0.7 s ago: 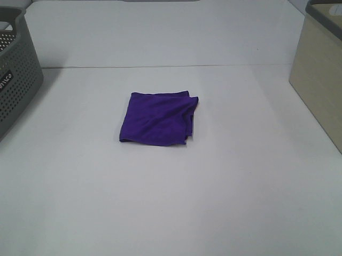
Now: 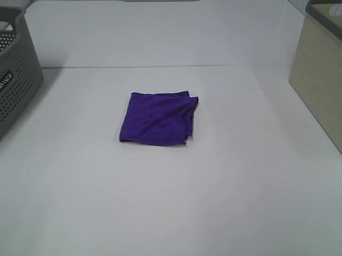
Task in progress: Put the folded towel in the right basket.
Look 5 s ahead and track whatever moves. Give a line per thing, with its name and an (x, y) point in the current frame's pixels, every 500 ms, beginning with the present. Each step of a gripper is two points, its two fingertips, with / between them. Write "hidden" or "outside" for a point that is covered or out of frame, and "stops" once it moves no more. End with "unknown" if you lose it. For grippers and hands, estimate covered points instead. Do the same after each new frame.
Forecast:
black robot gripper: outside outside outside outside outside outside outside outside (237, 71)/(282, 85) (200, 91)/(238, 103) (187, 100)/(221, 112)

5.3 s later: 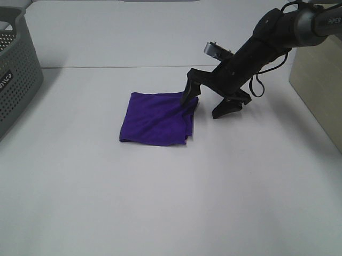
folded purple towel: (159, 118) (142, 122) (139, 99) (148, 68) (262, 4) hidden hidden hidden hidden hidden hidden
black robot gripper: (182, 105)/(214, 117) (140, 116)/(171, 118) (132, 91)/(153, 91) (132, 59)/(143, 59) outside outside outside outside outside outside outside

